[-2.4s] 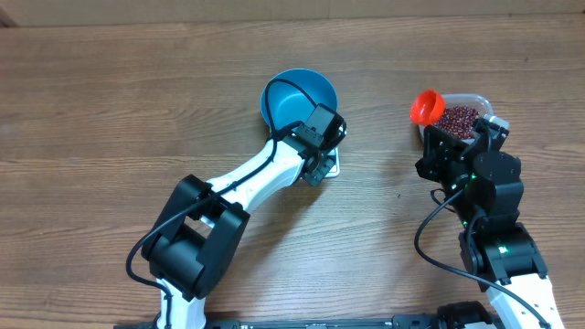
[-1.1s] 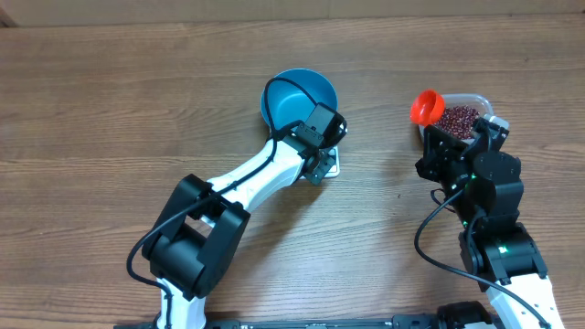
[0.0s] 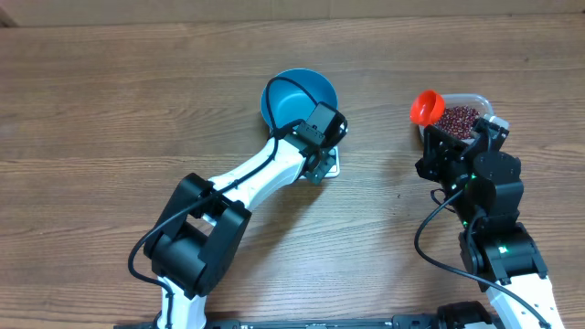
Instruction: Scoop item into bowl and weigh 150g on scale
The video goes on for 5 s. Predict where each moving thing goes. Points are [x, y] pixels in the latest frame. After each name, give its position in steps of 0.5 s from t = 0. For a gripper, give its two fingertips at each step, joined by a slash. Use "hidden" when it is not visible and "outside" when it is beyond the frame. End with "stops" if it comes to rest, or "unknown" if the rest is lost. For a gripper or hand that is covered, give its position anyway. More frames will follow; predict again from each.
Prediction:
red measuring scoop: [428, 111] [428, 111] [428, 111] [428, 111] [442, 111] [456, 111] [468, 121] [486, 108] [485, 99] [480, 102] [475, 104]
robot's left gripper: [310, 160]/[310, 160] [292, 148]/[324, 174] [277, 149]/[314, 179] [232, 139]/[272, 167] [210, 137]/[247, 164] [219, 142]/[260, 163] [227, 147]/[267, 167] [228, 147]/[268, 167] [228, 147]/[268, 167] [228, 144]/[268, 165] [241, 139]/[277, 166]
robot's right gripper: [430, 130]/[430, 130] [430, 130]/[430, 130] [430, 130]/[430, 130] [430, 130]/[430, 130] [446, 128]/[446, 128] [464, 122]/[464, 122] [474, 129]/[474, 129] [492, 110]/[492, 110] [491, 103]/[491, 103] [487, 106]/[487, 106] [482, 107]/[482, 107]

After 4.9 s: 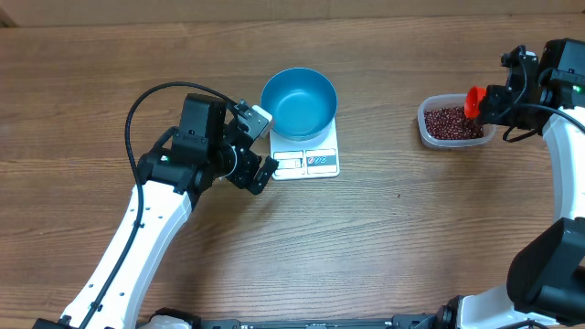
red measuring scoop: [475, 104] [474, 104] [474, 113] [468, 123] [464, 123] [460, 123] [465, 117] [453, 121] [446, 122] [444, 120] [450, 117]
robot's right gripper: [482, 107]/[482, 107] [483, 107]/[483, 107] [480, 117]/[480, 117] [475, 124]/[475, 124] [459, 129]/[459, 129] [466, 128]/[466, 128] [471, 128]/[471, 128] [451, 139]/[451, 139] [441, 139]/[441, 139] [445, 135]/[445, 135] [464, 134]/[464, 134]

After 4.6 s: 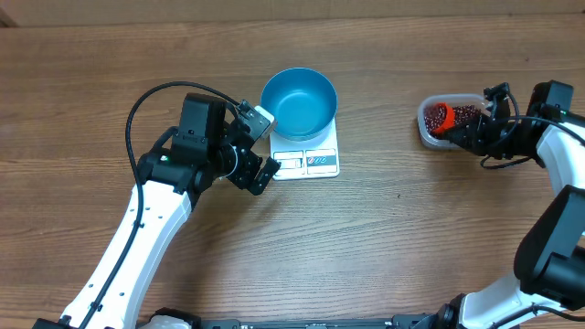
red measuring scoop: [443, 120] [452, 116] [460, 113] [446, 106] [397, 96] [348, 86] [317, 87] [314, 84] [312, 82] [323, 78] [334, 74]
robot's right gripper: [447, 134]/[447, 134] [469, 134]/[469, 134] [473, 131]/[473, 131] [469, 124]/[469, 124] [424, 102]/[424, 102] [364, 96]/[364, 96] [332, 104]/[332, 104] [331, 100]/[331, 100] [332, 99]/[332, 99] [331, 95]/[331, 95] [341, 99]/[341, 99]

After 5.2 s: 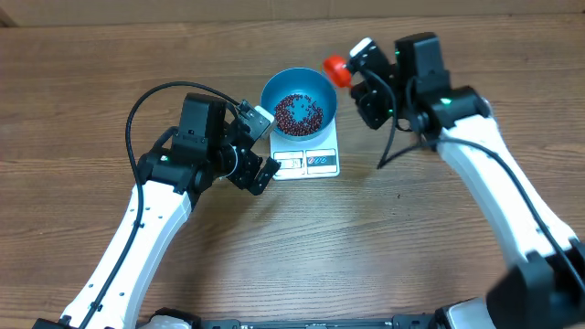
red measuring scoop: [338, 72] [441, 73] [457, 92] [469, 108] [463, 115] [459, 122] [459, 120] [460, 113] [468, 111] [468, 117] [460, 119]
robot's right gripper: [358, 91]/[358, 91] [449, 96]/[449, 96] [486, 113]/[486, 113] [467, 125]/[467, 125] [466, 125]/[467, 125] [467, 124]/[467, 124] [467, 117]/[469, 118] [470, 110]/[470, 110] [477, 111]/[477, 111] [473, 123]/[473, 123] [458, 128]/[458, 128]

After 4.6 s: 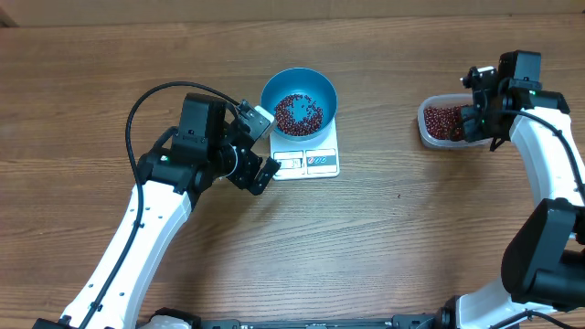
red measuring scoop: [467, 119] [458, 119] [450, 120] [447, 123] [446, 121] [446, 121] [452, 121] [456, 120] [454, 115] [447, 101] [411, 88]
robot's right gripper: [473, 125]/[473, 125] [456, 129]/[456, 129] [451, 130]/[451, 130] [450, 128]/[450, 128] [444, 133]/[444, 133] [449, 132]/[449, 132] [460, 130]/[460, 130] [469, 131]/[469, 131] [467, 128]/[467, 128] [466, 116]/[466, 116] [423, 106]/[423, 106]

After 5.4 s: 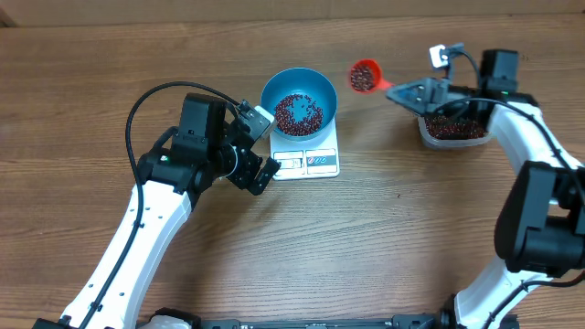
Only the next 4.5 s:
red measuring scoop: [367, 78] [341, 72] [321, 69] [317, 78] [314, 93] [311, 92] [309, 83] [336, 79] [369, 79] [456, 87]
robot's right gripper: [383, 92]/[383, 92] [347, 85]/[347, 85] [339, 84]/[339, 84] [335, 92]/[335, 92] [329, 106]/[329, 106] [323, 110]/[323, 110] [327, 98]/[327, 98] [333, 97]/[333, 97] [375, 96]/[375, 96] [466, 113]/[466, 113]

